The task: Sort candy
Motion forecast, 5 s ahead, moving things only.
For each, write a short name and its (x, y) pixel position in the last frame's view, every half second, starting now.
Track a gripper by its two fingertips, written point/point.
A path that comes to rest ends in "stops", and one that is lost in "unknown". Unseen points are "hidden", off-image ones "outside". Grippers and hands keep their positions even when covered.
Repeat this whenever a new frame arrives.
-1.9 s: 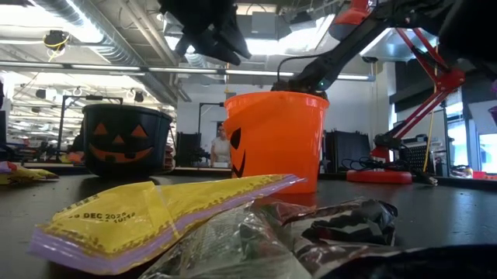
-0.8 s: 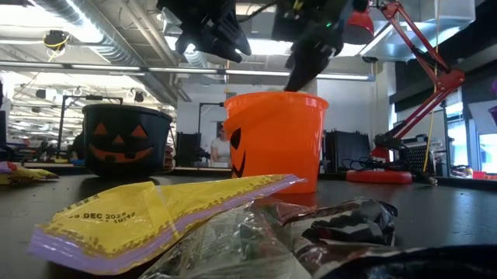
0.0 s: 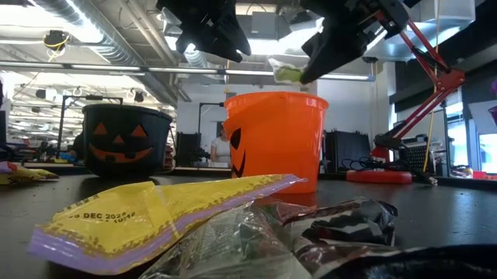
left gripper: (240, 62)/(251, 55) (240, 62)/(251, 55) (236, 43)/(246, 36) (229, 24)/(239, 15) (225, 15)/(235, 5) outside outside outside outside outside outside
right gripper: (300, 81)/(304, 84) (297, 82)/(301, 86) (305, 86)/(309, 90) (314, 107)/(319, 111) (311, 142)/(318, 145) (304, 158)/(311, 160) (306, 165)/(314, 167) (311, 173)/(321, 173) (313, 177)/(323, 177) (311, 177)/(321, 178) (309, 177)/(318, 178)

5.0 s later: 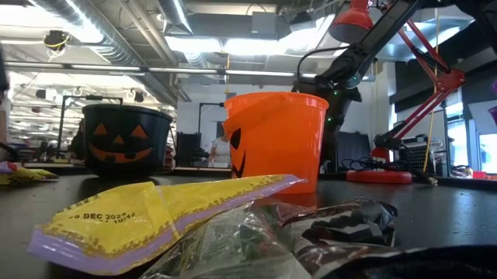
small brown candy bar: hidden hidden hidden hidden hidden hidden hidden (284, 85) (281, 76) (279, 70) (277, 65)
left gripper: outside outside (221, 7)/(227, 5) (221, 7)/(227, 5) (221, 8)/(227, 5) (221, 8)/(227, 5) (227, 19)/(235, 16) (249, 40)/(261, 38) (268, 54)/(281, 54) (269, 66)/(279, 62) (268, 68)/(276, 61)
right gripper: (309, 177)/(318, 178) (309, 177)/(318, 178) (309, 178)/(318, 179) (310, 180)/(319, 181) (311, 182)/(320, 183) (311, 176)/(319, 177) (307, 132)/(315, 134) (297, 88)/(302, 91) (294, 82)/(298, 86) (291, 75)/(295, 80) (288, 69)/(293, 74)

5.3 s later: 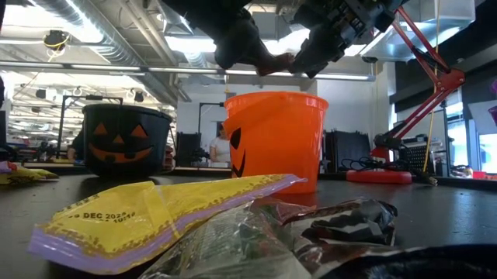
small brown candy bar: (276, 64) (236, 67) (196, 70) (172, 72) hidden hidden hidden hidden hidden hidden hidden
yellow candy packet: (14, 174) (14, 174) (14, 174) (14, 174) (14, 174) (14, 174) (14, 174) (14, 174) (14, 175) (21, 164) (73, 112)
left gripper: (267, 68)/(274, 61) (228, 71)/(236, 66) (189, 74)/(197, 70) (158, 81)/(166, 80) (147, 79)/(157, 76) (140, 65)/(147, 63) (113, 81)/(120, 79) (64, 120)/(70, 118) (11, 163)/(16, 160) (9, 152)/(16, 150) (57, 88)/(66, 86)
right gripper: (287, 68)/(293, 74) (296, 62)/(301, 66) (304, 55)/(309, 59) (310, 52)/(314, 56) (312, 55)/(316, 59) (312, 56)/(317, 60) (322, 33)/(326, 37) outside outside outside outside

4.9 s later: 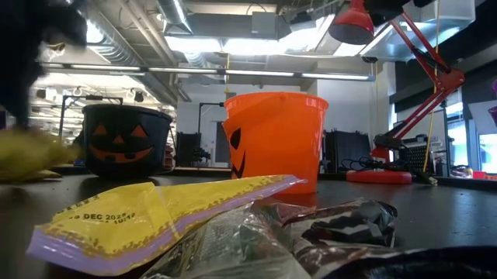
yellow candy packet: (28, 153) hidden (249, 8) (250, 8) (258, 7) (271, 5) (283, 3) hidden hidden hidden hidden
left gripper: (17, 132)/(26, 130) outside outside outside outside outside outside outside outside (196, 22)/(207, 11) (165, 47)/(177, 40)
right gripper: outside outside (290, 20)/(297, 23) (282, 14)/(289, 18) (279, 11)/(286, 16) (283, 13)/(289, 19) (287, 16)/(293, 22) outside outside outside outside

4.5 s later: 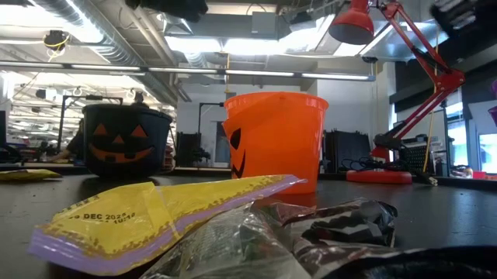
yellow candy packet: (28, 175) (28, 175) (28, 175) (28, 175) (28, 175) (28, 175) (28, 175) (58, 155) (141, 88) (212, 5) hidden
left gripper: (196, 22)/(207, 11) (165, 47)/(177, 40) (134, 72)/(147, 68) (104, 98)/(118, 97) (78, 127)/(89, 127) (52, 156)/(61, 157) (33, 177)/(40, 179) (57, 156)/(64, 158) (113, 105)/(122, 104) outside outside

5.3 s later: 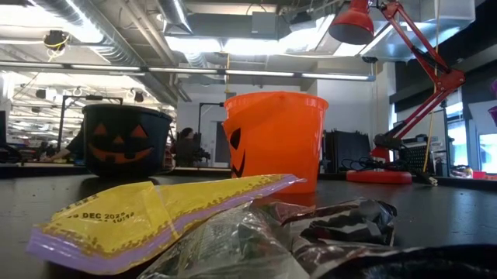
yellow candy packet: hidden hidden hidden hidden hidden (172, 186) (172, 187) (173, 187) (209, 111) (257, 9) (266, 4)
left gripper: outside outside outside outside outside (217, 107)/(228, 101) (184, 168)/(199, 162) (171, 195)/(184, 190) outside outside outside

